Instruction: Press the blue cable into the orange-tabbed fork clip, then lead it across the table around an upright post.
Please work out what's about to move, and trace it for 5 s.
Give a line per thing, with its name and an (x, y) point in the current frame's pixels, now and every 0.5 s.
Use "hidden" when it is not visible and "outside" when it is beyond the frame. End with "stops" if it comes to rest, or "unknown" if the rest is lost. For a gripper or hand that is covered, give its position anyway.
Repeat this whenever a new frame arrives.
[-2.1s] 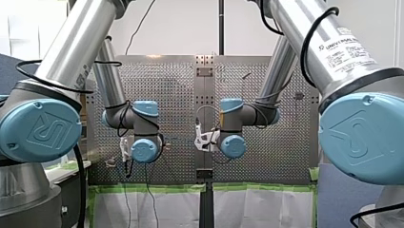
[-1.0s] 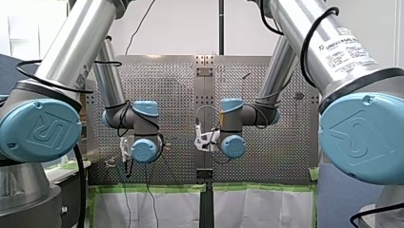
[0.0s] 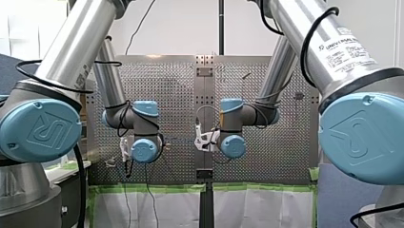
blue cable: (150, 176) (150, 176) (150, 176) (150, 177) (150, 178) (149, 181) (149, 184) (150, 188) (151, 180) stops
robot's left gripper: (159, 139) (159, 139) (159, 139) (159, 139) (158, 143) (154, 158) (154, 158) (154, 158) (165, 142) (155, 130) (151, 137)
robot's right gripper: (217, 134) (217, 134) (217, 134) (217, 134) (217, 134) (217, 134) (220, 147) (225, 170) (217, 156) (214, 128) (211, 133)

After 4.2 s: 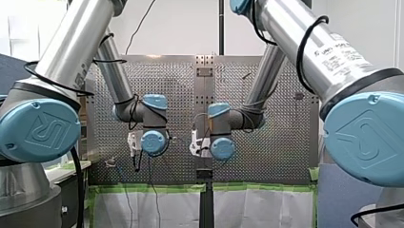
blue cable: (151, 174) (150, 176) (149, 178) (147, 180) (146, 180) (146, 180) (146, 180) (145, 180) (146, 181) (147, 180) (149, 177)
robot's left gripper: (164, 134) (152, 131) (149, 141) (143, 153) (140, 152) (143, 157) (140, 158) (136, 156) (138, 156) (142, 155) (142, 152)
robot's right gripper: (214, 144) (215, 126) (208, 139) (206, 150) (207, 159) (209, 149) (211, 155) (211, 156) (215, 159) (220, 161) (223, 157)

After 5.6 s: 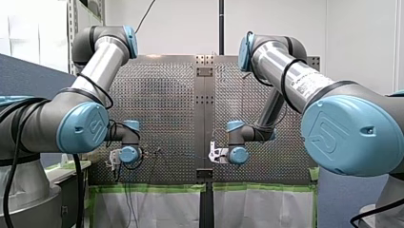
robot's left gripper: (140, 153) (143, 158) (143, 164) (144, 162) (147, 150) (145, 152) (145, 153) (148, 159) (150, 158) (152, 156) (153, 156)

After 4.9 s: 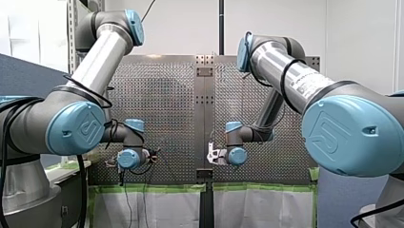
blue cable: (152, 176) (152, 177) (153, 177) (153, 176) (153, 176) (153, 176) (153, 176) (153, 174) (153, 172) (154, 170) (156, 163)
robot's left gripper: (153, 156) (153, 156) (162, 155) (165, 150) (165, 149) (166, 149) (166, 149) (164, 148) (164, 149) (174, 144) (183, 130)
robot's right gripper: (224, 157) (223, 157) (223, 157) (223, 157) (222, 157) (222, 157) (222, 157) (223, 157) (223, 157) (224, 149) (222, 129)

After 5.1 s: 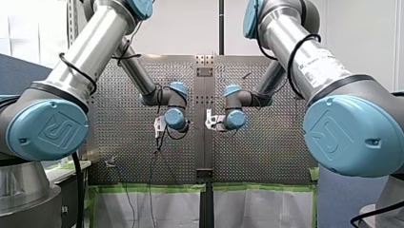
blue cable: (156, 162) (157, 155) (158, 152) (159, 149) (160, 147) (162, 143) (163, 142) (167, 142) (170, 142) (172, 142) (174, 142)
robot's left gripper: (185, 127) (185, 106) (184, 86) (186, 77) (189, 66) (193, 54) (200, 51) (209, 52) (221, 62) (227, 61) (229, 64)
robot's right gripper: (222, 125) (221, 106) (223, 85) (226, 66) (231, 64) (239, 56) (246, 55) (256, 55) (264, 55) (270, 55) (275, 57)

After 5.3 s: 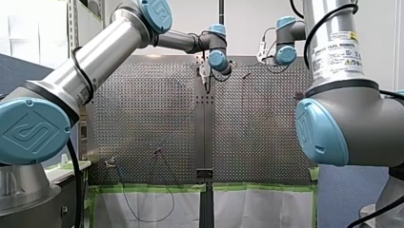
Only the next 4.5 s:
blue cable: (175, 142) (176, 142) (176, 142) (178, 142) (184, 137) (190, 133) (194, 132) (198, 131) (201, 131) (202, 131)
robot's left gripper: (228, 70) (227, 72) (228, 80) (228, 87) stops
robot's right gripper: (276, 59) (275, 61) (280, 68) (280, 78) (277, 106) (280, 126) (284, 144) (293, 162) (300, 177) (301, 178)

